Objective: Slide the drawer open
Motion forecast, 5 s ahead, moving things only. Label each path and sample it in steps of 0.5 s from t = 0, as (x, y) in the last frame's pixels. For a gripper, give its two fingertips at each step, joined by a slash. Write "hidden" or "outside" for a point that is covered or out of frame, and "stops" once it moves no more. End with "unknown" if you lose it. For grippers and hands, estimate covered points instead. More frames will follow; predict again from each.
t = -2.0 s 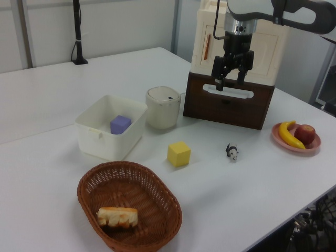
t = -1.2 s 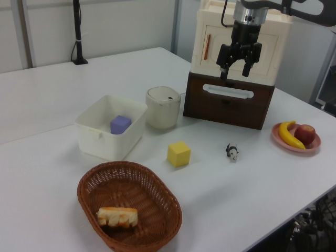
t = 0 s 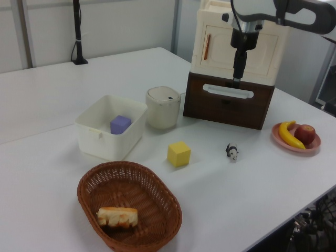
gripper: (236, 76)/(235, 87) (229, 78)/(227, 90) (225, 76)/(221, 89) (221, 78)/(217, 92) (222, 79)/(218, 94) (223, 81)/(219, 96) (223, 85)/(219, 99) (223, 86)/(219, 101) (222, 90)/(219, 104) (221, 92)/(219, 106) (220, 95)/(219, 105)

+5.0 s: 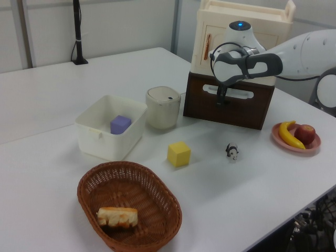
gripper: (220, 95)/(219, 105) (221, 90)/(218, 99) (221, 90)/(218, 99) (219, 91)/(216, 99) (218, 92)/(217, 97) (218, 92)/(217, 96) (218, 93)/(217, 95) (218, 93)/(217, 95) (217, 93)/(217, 95) (217, 95)/(217, 97) (216, 98)/(216, 100)

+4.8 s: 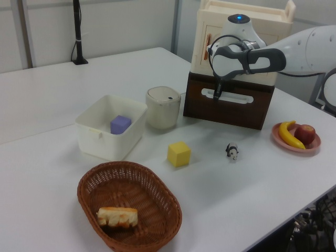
brown drawer with white handle: (229, 94) (229, 96) (229, 99) (228, 101) (227, 103) stops
gripper: (217, 97)/(216, 99) (216, 100)/(215, 102) (215, 103)/(214, 105) (213, 108)/(213, 110) (213, 110)/(212, 111) (212, 112)/(212, 113) (212, 111)/(211, 114) (211, 106)/(210, 109) (212, 99)/(207, 105) (216, 88)/(196, 95) (235, 75)/(212, 79)

